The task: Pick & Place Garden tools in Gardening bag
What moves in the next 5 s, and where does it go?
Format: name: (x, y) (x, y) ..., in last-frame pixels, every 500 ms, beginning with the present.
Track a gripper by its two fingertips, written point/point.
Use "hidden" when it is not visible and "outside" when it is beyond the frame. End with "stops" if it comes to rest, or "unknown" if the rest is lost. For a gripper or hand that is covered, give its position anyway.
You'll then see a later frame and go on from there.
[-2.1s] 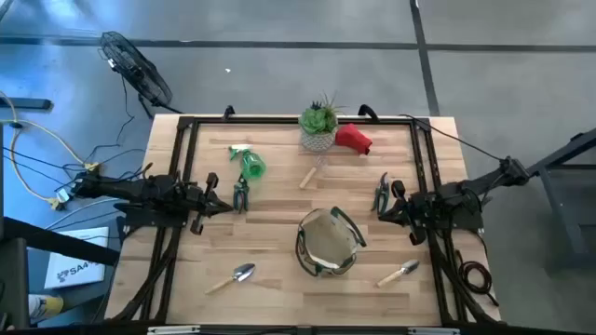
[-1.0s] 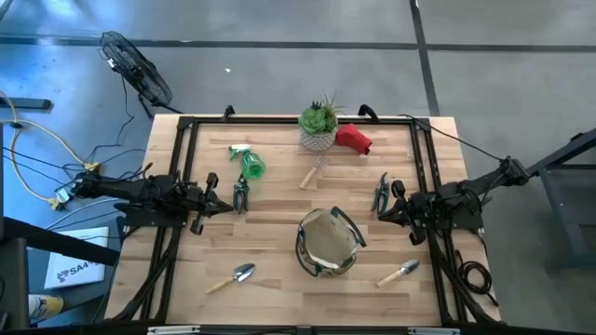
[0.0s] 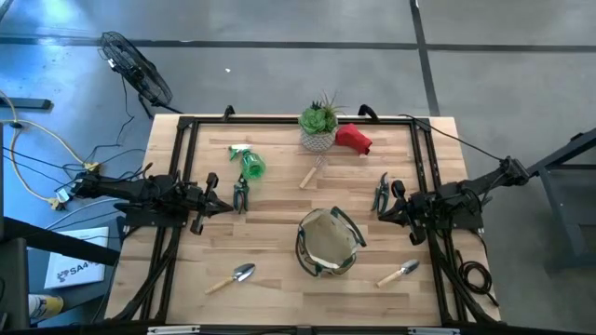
robot's left gripper: (234, 211)/(234, 211) (234, 211)/(234, 211) (235, 206)/(235, 206) (236, 197)/(236, 197) (235, 186)/(235, 194) (235, 185)/(235, 195) (236, 190)/(235, 200) (236, 193)/(235, 204) (236, 192)/(235, 203) (236, 195)/(234, 207) (236, 199)/(233, 210)
robot's right gripper: (378, 218)/(378, 218) (378, 218)/(378, 218) (382, 215)/(382, 215) (387, 210)/(387, 210) (386, 205)/(382, 195) (380, 192)/(379, 180) (374, 192)/(379, 186) (389, 190)/(397, 188) (389, 196)/(398, 197) (380, 203)/(389, 204) (383, 201)/(392, 203)

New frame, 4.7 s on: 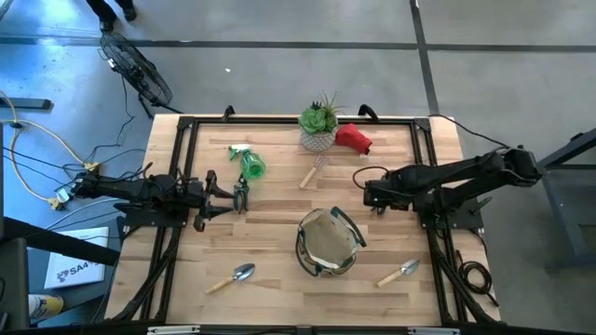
green-handled pruning shears: (381, 195) (381, 195) (381, 195) (381, 195) (381, 195) (381, 195) (382, 192) (384, 189) (363, 211) (364, 262) (380, 282)
robot's right gripper: (382, 203)/(391, 204) (380, 201)/(389, 203) (382, 202)/(391, 203) (382, 202)/(391, 203) (381, 205)/(389, 206) (384, 203)/(389, 204) (385, 204)/(387, 204) (397, 200)/(398, 199) (373, 224)/(374, 222) (370, 280)/(371, 278) (400, 309)/(401, 308)

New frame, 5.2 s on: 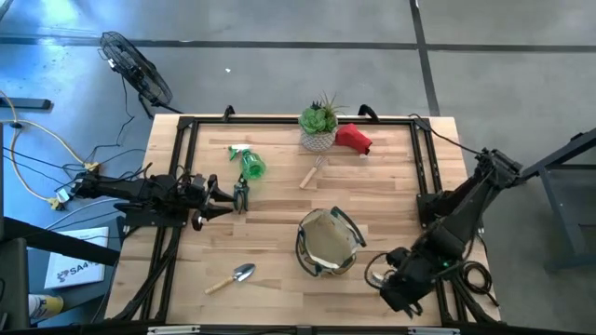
green-handled pruning shears: (391, 282) (386, 288) (382, 285) (378, 281) (374, 275) (371, 272) (363, 263) (359, 259) (355, 257) (346, 250) (343, 250)
beige and green gardening bag: (329, 242) (329, 242) (329, 242) (328, 242) (326, 235) (326, 235) (324, 233) (323, 231) (323, 229) (320, 224) (320, 223)
robot's right gripper: (410, 304)/(412, 302) (390, 298)/(392, 297) (388, 292)/(389, 291) (383, 290)/(385, 289) (386, 281)/(388, 280) (379, 278)/(381, 277) (375, 274)/(377, 273) (370, 266)/(371, 265) (367, 267)/(369, 266) (362, 258)/(364, 257) (361, 259)/(364, 258)

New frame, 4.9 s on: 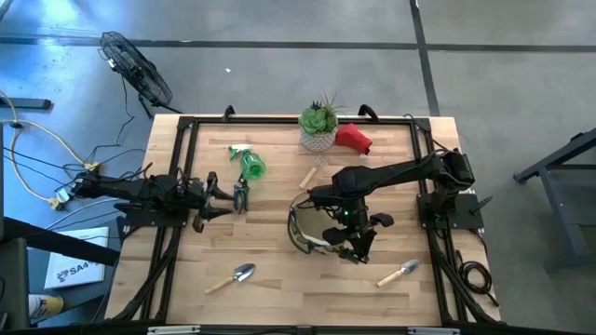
green-handled pruning shears: (344, 250) (343, 249) (343, 249) (343, 248) (342, 246) (341, 243) (341, 240) (340, 237) (341, 236) (338, 237) (334, 239)
robot's left gripper: (236, 200)/(233, 211) (240, 190)/(239, 201) (269, 177)/(271, 187) (294, 176)/(293, 186) (305, 196)/(302, 205) (306, 195)/(302, 205) (304, 199)/(300, 208) stops
robot's right gripper: (361, 259)/(364, 258) (361, 259)/(364, 258) (361, 257)/(363, 257) (361, 256)/(363, 255) (360, 255)/(362, 254) (357, 251)/(359, 251) (357, 253)/(359, 252) (355, 245)/(361, 243) (359, 241)/(364, 239) (352, 239)/(357, 237) (344, 238)/(349, 236)

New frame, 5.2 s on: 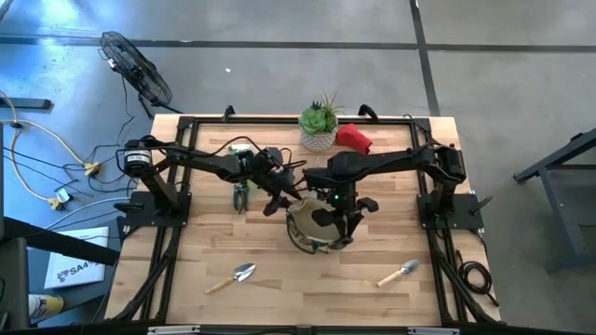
robot's left gripper: (301, 201)/(298, 210) (299, 202)/(296, 211) (301, 201)/(297, 210) (301, 201)/(298, 210) (302, 200)/(299, 209) (297, 190)/(296, 200) stops
robot's right gripper: (342, 238)/(347, 236) (339, 236)/(348, 234) (336, 233)/(346, 231) (331, 208)/(340, 205) (336, 206)/(342, 198) (344, 197)/(351, 188) (348, 201)/(355, 193) (353, 203)/(360, 194) stops

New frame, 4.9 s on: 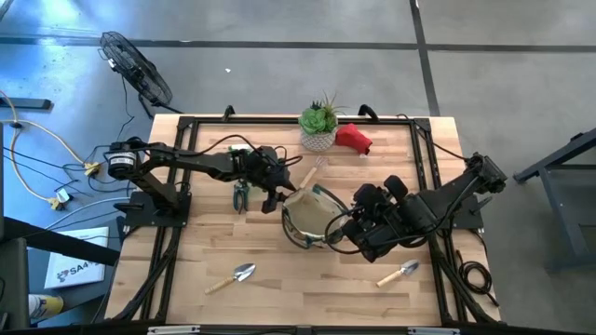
robot's left gripper: (296, 191)/(294, 201) (296, 195)/(294, 205) (297, 186)/(295, 203) (287, 174)/(288, 192) (273, 184)/(274, 201) (257, 171)/(259, 190) (240, 152)/(240, 171) (232, 157)/(234, 175) (231, 148)/(226, 166) (233, 142)/(229, 159) (242, 134)/(241, 151)
robot's right gripper: (353, 203)/(360, 195) (352, 204)/(359, 197) (352, 206)/(359, 198) (352, 208)/(360, 201) (352, 210)/(359, 203) (353, 214)/(360, 206) (352, 214)/(359, 207) (351, 215)/(358, 207) (350, 216)/(357, 208) (348, 221)/(355, 213) (346, 221)/(353, 213)

